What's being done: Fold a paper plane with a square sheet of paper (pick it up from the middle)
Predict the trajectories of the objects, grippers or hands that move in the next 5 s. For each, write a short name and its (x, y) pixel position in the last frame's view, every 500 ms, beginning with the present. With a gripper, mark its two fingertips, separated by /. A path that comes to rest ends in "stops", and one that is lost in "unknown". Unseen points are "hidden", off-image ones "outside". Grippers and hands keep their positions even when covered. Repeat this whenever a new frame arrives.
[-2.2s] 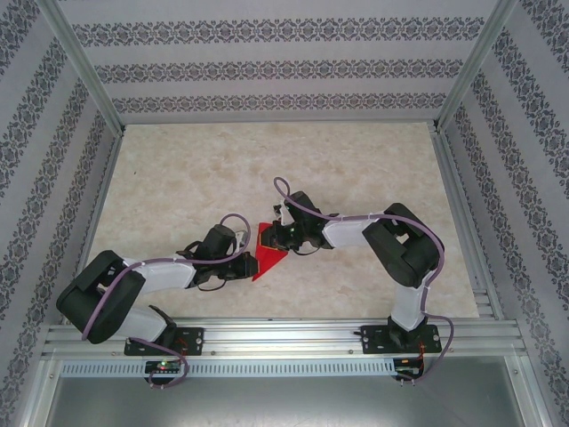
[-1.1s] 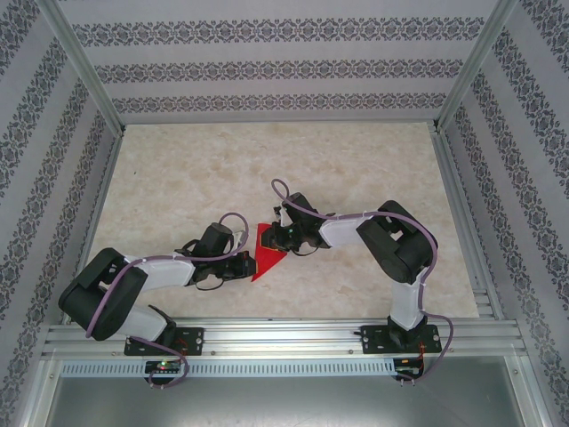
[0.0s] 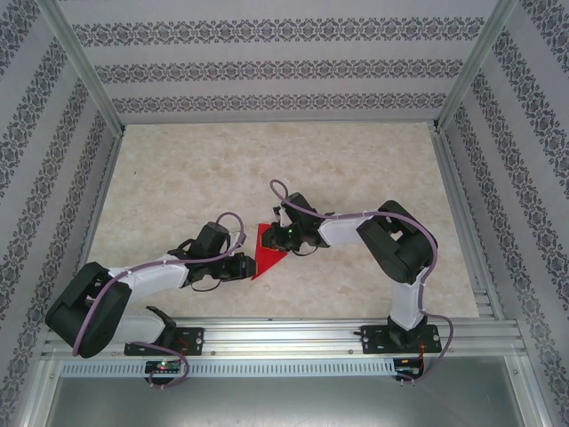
robot's left gripper: (253, 272)/(257, 271) (254, 276)/(254, 276) (254, 277)/(254, 277) (252, 265)/(257, 264) (261, 260)/(264, 258) (261, 266)/(264, 265) (260, 272)/(264, 271) (257, 279)/(261, 278) (264, 265)/(269, 264) (264, 276)/(268, 275) (259, 285)/(263, 283)

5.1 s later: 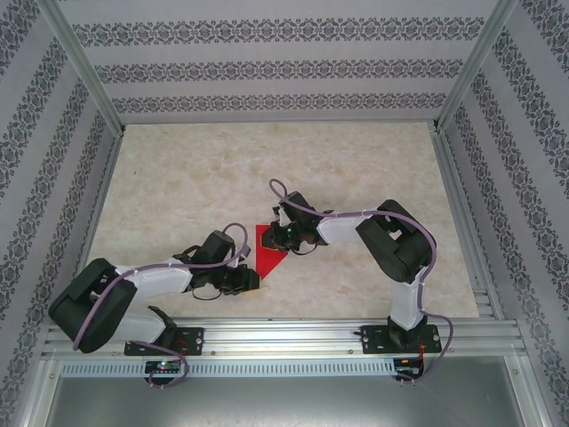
robot's left gripper: (256, 289)/(261, 287) (259, 261)/(264, 259) (262, 265)/(265, 264) (262, 266)/(263, 265) (263, 265)/(263, 265) (262, 265)/(263, 265) (262, 264)/(262, 264) (262, 264)/(263, 264) (263, 264)/(263, 264) (263, 264)/(264, 264) (250, 279)/(253, 279)
robot's right gripper: (263, 246)/(266, 247) (263, 246)/(266, 247) (262, 246)/(266, 247) (267, 231)/(271, 232) (266, 245)/(267, 245) (268, 243)/(269, 244) (278, 225)/(280, 226) (288, 209)/(291, 211) (270, 240)/(272, 240) stops

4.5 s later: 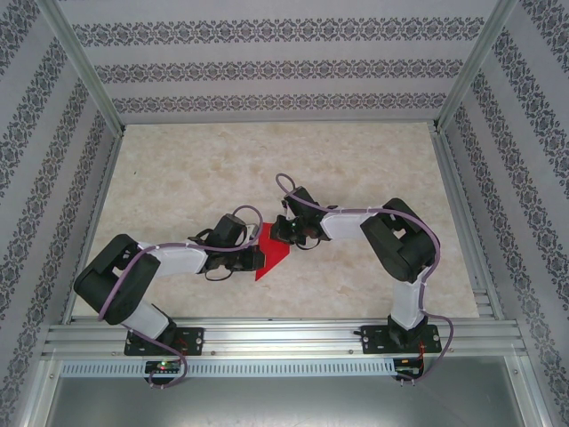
robot's left gripper: (263, 265)/(264, 265) (250, 280)/(253, 279) (258, 274)/(262, 273) (246, 286)/(251, 286) (238, 259)/(247, 258) (245, 255)/(257, 254) (248, 257)/(258, 257) stops
robot's right gripper: (272, 237)/(273, 238) (272, 238)/(273, 238) (272, 237)/(273, 238) (271, 237)/(273, 237) (275, 226)/(284, 229) (293, 243)/(305, 249) (284, 244)/(294, 249) (283, 245)/(292, 250) (283, 245)/(291, 250) (281, 244)/(289, 249) (275, 241)/(284, 246)

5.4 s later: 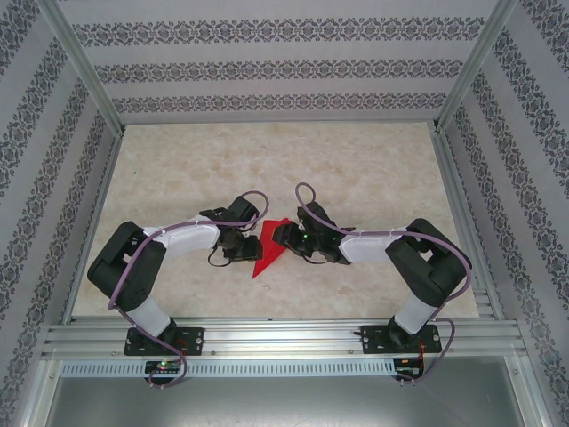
red folded paper: (271, 243) (271, 242) (271, 242) (271, 242) (272, 241) (293, 233) (306, 236) (286, 242) (281, 243) (276, 244) (275, 244)
robot's left gripper: (251, 259)/(259, 259) (250, 260)/(259, 258) (250, 260)/(258, 258) (251, 260)/(258, 257) (252, 259)/(259, 257) (249, 246)/(259, 244) (218, 247)/(231, 242) (208, 252)/(221, 245) (212, 255)/(227, 247) (224, 257)/(240, 249) (227, 253)/(243, 244)
robot's right gripper: (273, 238)/(282, 244) (272, 241)/(281, 246) (271, 240)/(281, 246) (266, 238)/(275, 243) (269, 241)/(272, 242) (286, 224)/(287, 225) (308, 229)/(310, 228) (264, 242)/(279, 237) (280, 232)/(297, 235) (287, 229)/(292, 231) (286, 227)/(291, 228)

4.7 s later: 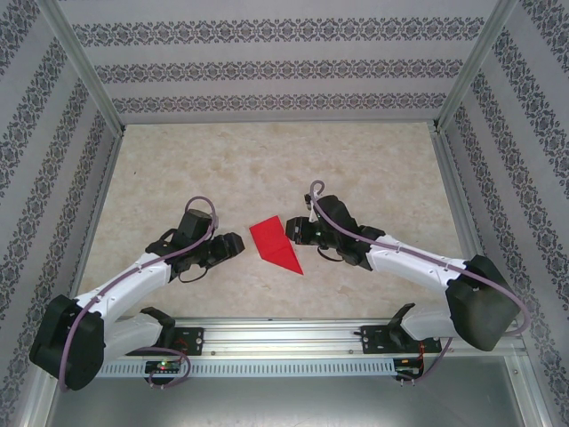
robot's left gripper: (226, 255)/(241, 247) (228, 252)/(244, 244) (231, 251)/(247, 242) (232, 249)/(248, 239) (235, 253)/(250, 243) (240, 250)/(255, 240) (245, 250)/(260, 240) (257, 251)/(271, 242) (269, 246)/(279, 238) (270, 243)/(275, 240) (270, 239)/(273, 237)
robot's right gripper: (285, 228)/(290, 229) (285, 229)/(289, 230) (283, 235)/(287, 236) (281, 236)/(285, 237) (282, 237)/(283, 238) (282, 242)/(283, 243) (288, 247)/(290, 247) (288, 246)/(290, 247) (288, 245)/(290, 246) (291, 242)/(295, 244) (304, 229)/(311, 231)

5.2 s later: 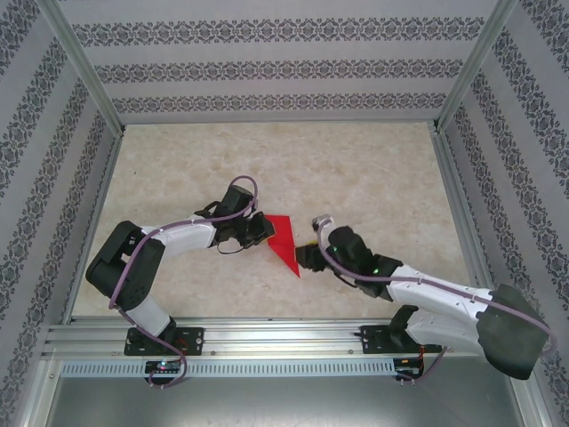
red folded paper: (281, 241) (281, 242) (282, 243) (282, 242) (277, 243) (272, 243) (267, 244) stops
robot's left gripper: (272, 236)/(274, 234) (271, 237)/(273, 235) (272, 238)/(274, 236) (272, 237)/(274, 235) (266, 239)/(273, 234) (231, 231)/(249, 221) (238, 238)/(254, 229) (244, 243)/(262, 232) (248, 240)/(265, 226) (250, 244)/(255, 240) (253, 240)/(254, 239)
robot's right gripper: (296, 249)/(306, 245) (281, 264)/(291, 254) (281, 261)/(289, 253) (285, 257)/(288, 254) (286, 254)/(286, 254) (272, 257)/(272, 257) (269, 259)/(269, 259) (267, 257)/(267, 257) (263, 263)/(264, 262) (264, 263)/(268, 261) (268, 271)/(275, 263)

